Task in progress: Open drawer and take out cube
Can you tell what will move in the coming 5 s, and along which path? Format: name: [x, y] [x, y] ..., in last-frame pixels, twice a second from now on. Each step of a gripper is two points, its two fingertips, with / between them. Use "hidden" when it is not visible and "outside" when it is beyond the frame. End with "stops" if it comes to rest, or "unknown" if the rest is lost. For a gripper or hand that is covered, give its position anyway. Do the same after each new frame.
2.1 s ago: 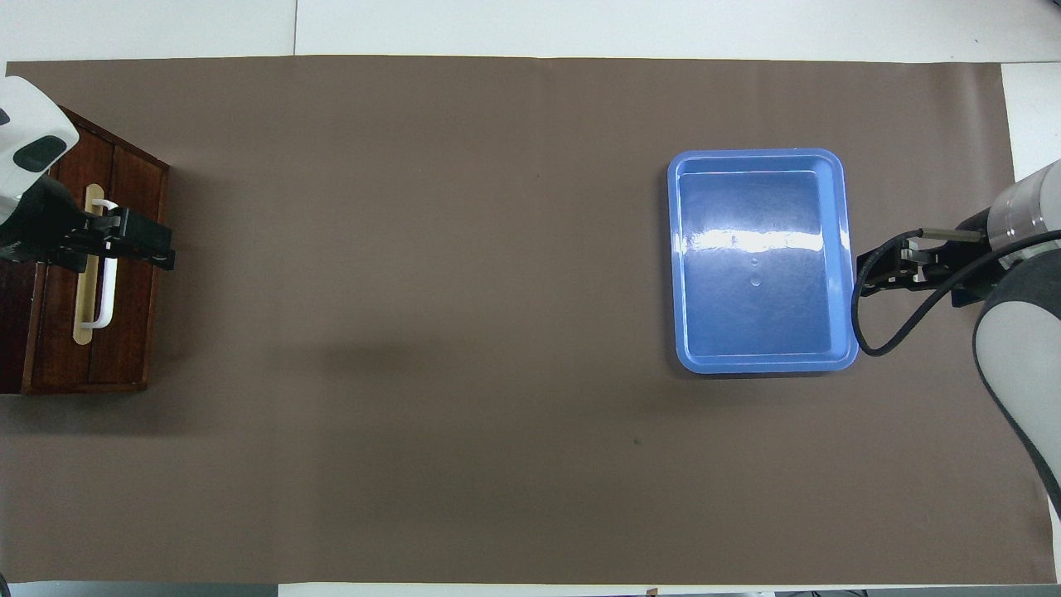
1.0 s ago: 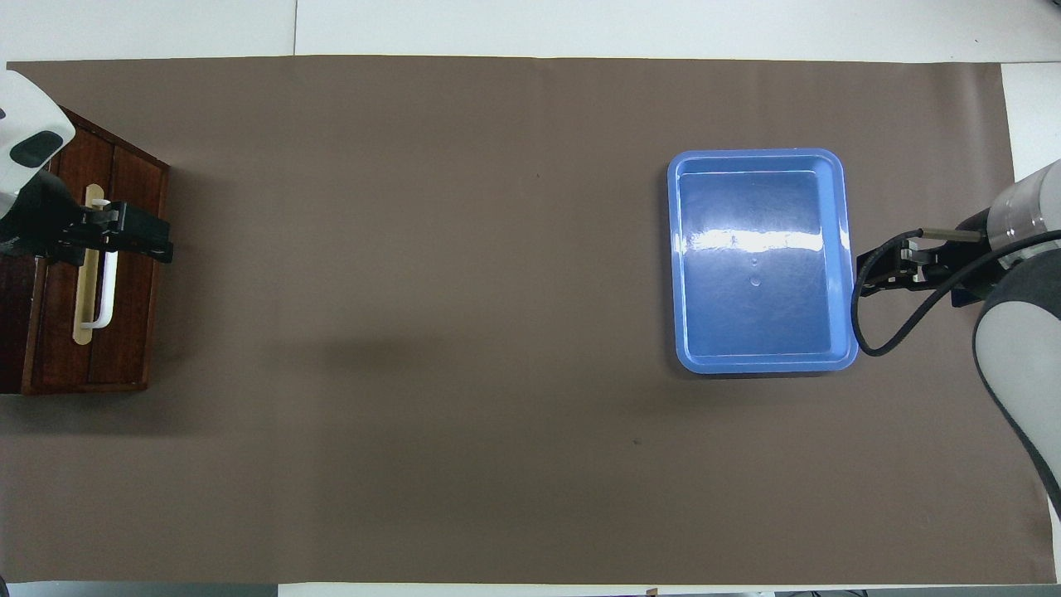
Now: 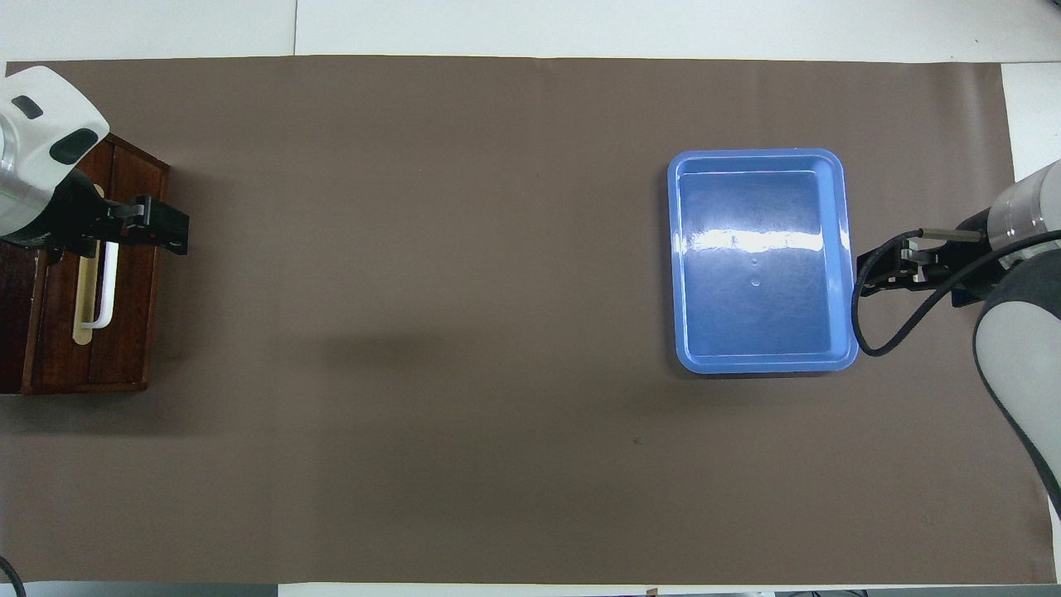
wooden drawer with white handle: [80, 257] [80, 257] [80, 257] [80, 257] [80, 257] [80, 257] [84, 256] [97, 255] [115, 253] [123, 252] [124, 252]
robot's left gripper: [175, 242]/[88, 245] [139, 232]/[45, 242] [155, 236]/[60, 226] [149, 238]/[62, 223] [164, 242]/[82, 227] [172, 247]/[94, 231] [181, 241]/[104, 229] [230, 232]/[156, 226] [284, 228]/[212, 227] [290, 227]/[219, 227] [267, 184]/[187, 198]
robot's right gripper: [952, 296]/[864, 286] [952, 296]/[864, 286] [952, 296]/[864, 286] [952, 296]/[864, 286] [952, 296]/[864, 286] [952, 296]/[864, 286] [952, 296]/[864, 286] [952, 296]/[864, 286] [952, 296]/[864, 286] [952, 296]/[864, 286] [964, 285]/[878, 263]

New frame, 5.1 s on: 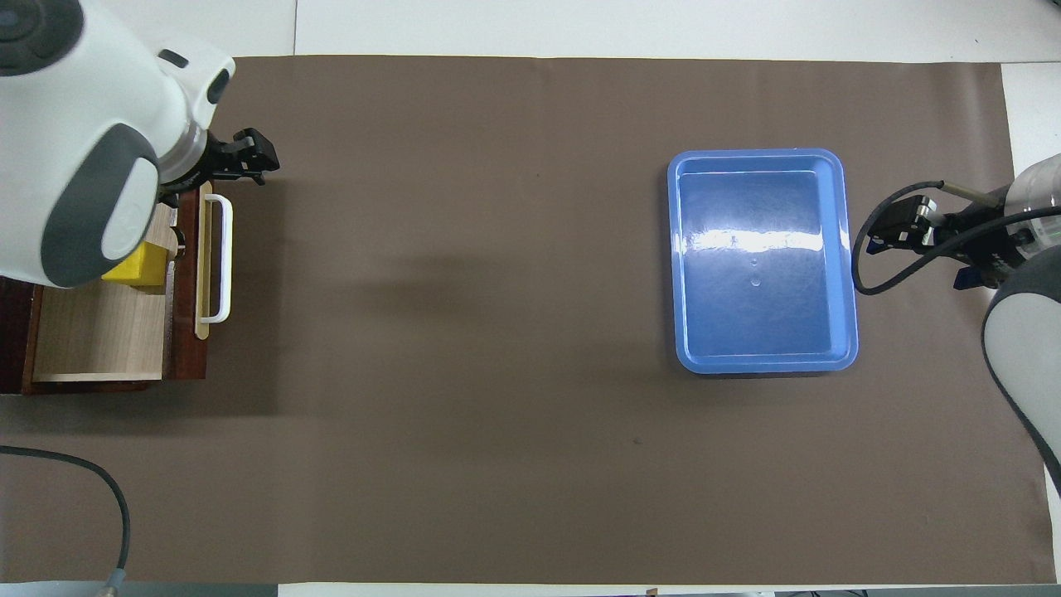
yellow cube: [134, 262] [134, 262] [134, 262] [134, 262] [134, 262] [134, 262] [134, 262] [121, 252] [114, 237] [197, 232] [282, 241]
robot's left gripper: [252, 174]/[172, 196] [102, 162]/[45, 227] [77, 203]/[59, 278] [76, 205]/[72, 278] [91, 210]/[88, 280] [104, 221]/[103, 289] [112, 235]/[110, 283] [97, 228]/[95, 267] [82, 212]/[75, 255] [171, 207]/[173, 252] [283, 227]/[290, 271]
robot's right gripper: [957, 278]/[875, 246] [833, 259]/[797, 188] [678, 243]/[664, 170] [569, 242]/[553, 172] [515, 243]/[498, 176] [516, 239]/[502, 172] [523, 236]/[512, 174] [515, 220]/[511, 153] [514, 213]/[511, 145] [510, 205]/[510, 137] [511, 197]/[509, 126]

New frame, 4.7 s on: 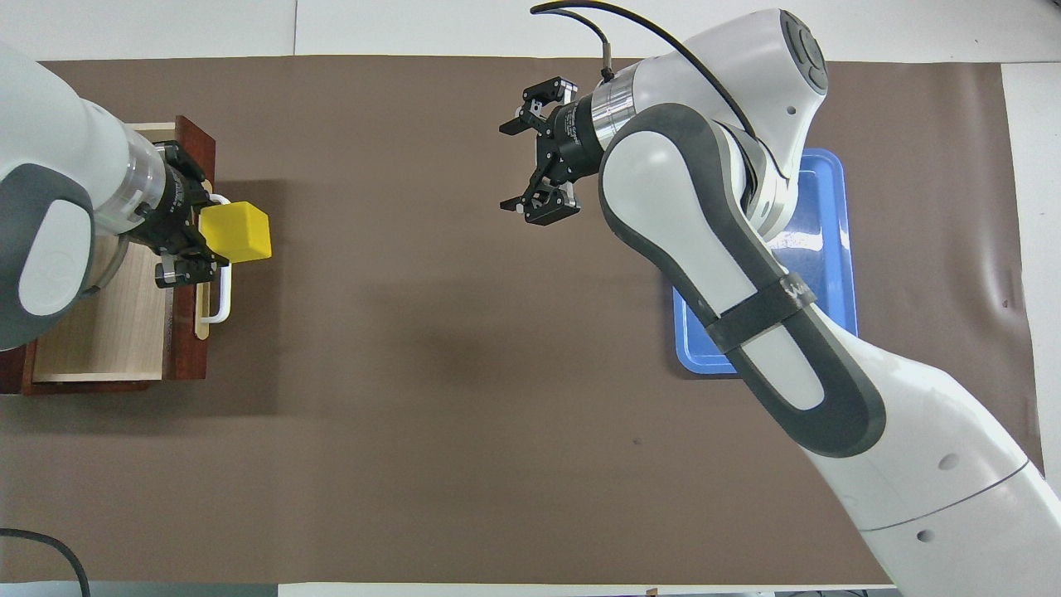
yellow cube: [235, 232] [305, 246] [362, 258] [390, 266] stops
robot's left gripper: [211, 213]/[215, 257] [310, 233]/[317, 276] [342, 252]/[347, 294] [364, 251]/[373, 292] stops
robot's right gripper: [506, 202]/[505, 132] [512, 204]/[508, 133] [519, 235]/[510, 167] [514, 245]/[504, 177] [506, 247]/[495, 179] [445, 270]/[434, 200] [419, 292]/[408, 222] [406, 301]/[396, 231] [401, 295]/[394, 243] [394, 285]/[390, 243] [394, 284]/[389, 241]

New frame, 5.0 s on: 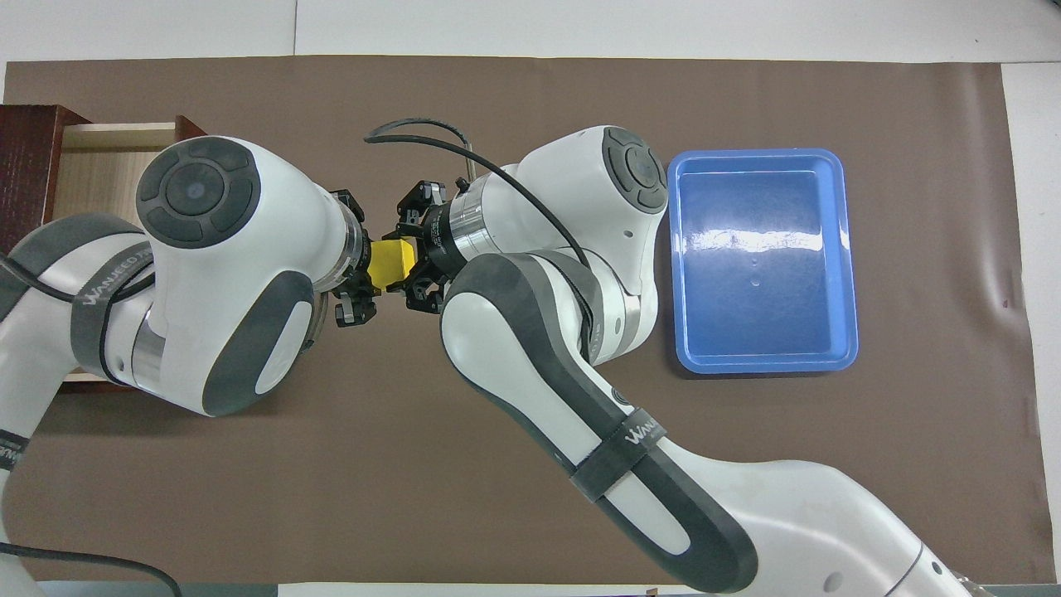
wooden drawer with white handle: [124, 252] [124, 252] [124, 252] [124, 252] [122, 252] [111, 252] [89, 255] [80, 257] stops
yellow cube: [390, 264] [390, 264] [391, 255] [453, 210] [543, 185] [702, 188] [756, 249] [752, 269] stops
robot's left gripper: [364, 246]/[369, 287] [364, 244]/[370, 287] [330, 219]/[345, 291] [247, 225]/[256, 294] [183, 217]/[188, 286] [127, 216]/[129, 285] [81, 221]/[83, 291] [61, 225]/[59, 295] [55, 225]/[29, 297] [120, 222]/[60, 278] [121, 242]/[42, 268]
robot's right gripper: [394, 284]/[389, 241] [394, 283]/[390, 240] [398, 274]/[395, 231] [466, 225]/[465, 184] [648, 176]/[650, 138] [734, 223]/[733, 187] [762, 275]/[760, 241] [752, 287]/[751, 253] [747, 295]/[745, 241] [801, 287]/[770, 226] [910, 267]/[842, 222]

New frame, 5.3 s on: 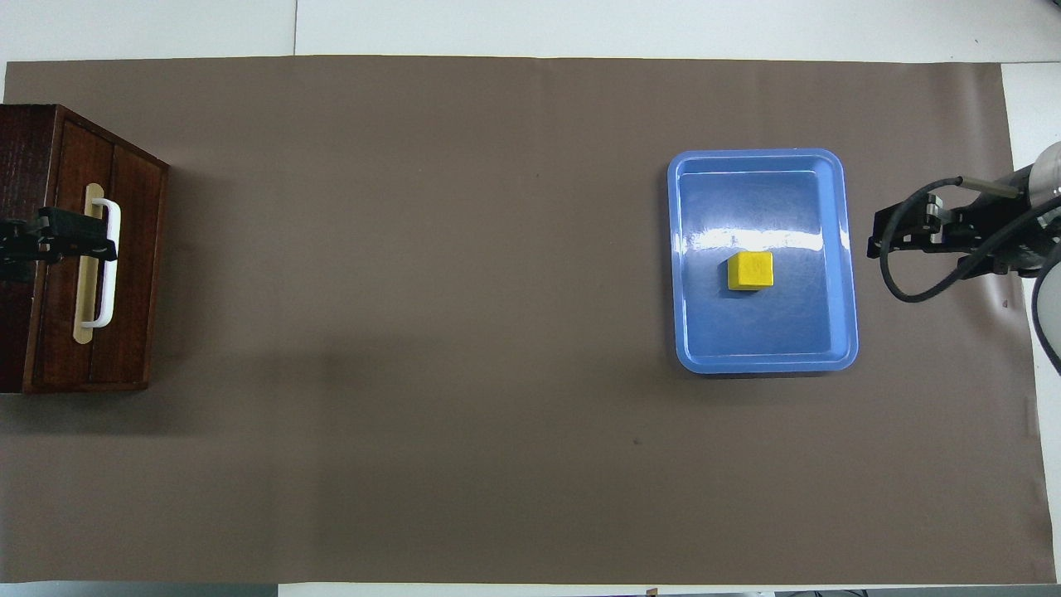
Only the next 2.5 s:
robot's left gripper: [101, 248]/[19, 269] [103, 275]/[16, 283] [103, 281]/[15, 287] [109, 290]/[22, 297] stops
robot's right gripper: [957, 267]/[874, 248] [979, 266]/[892, 275] [987, 266]/[900, 278] [986, 271]/[898, 282] [976, 272]/[889, 282] [975, 274]/[887, 281]

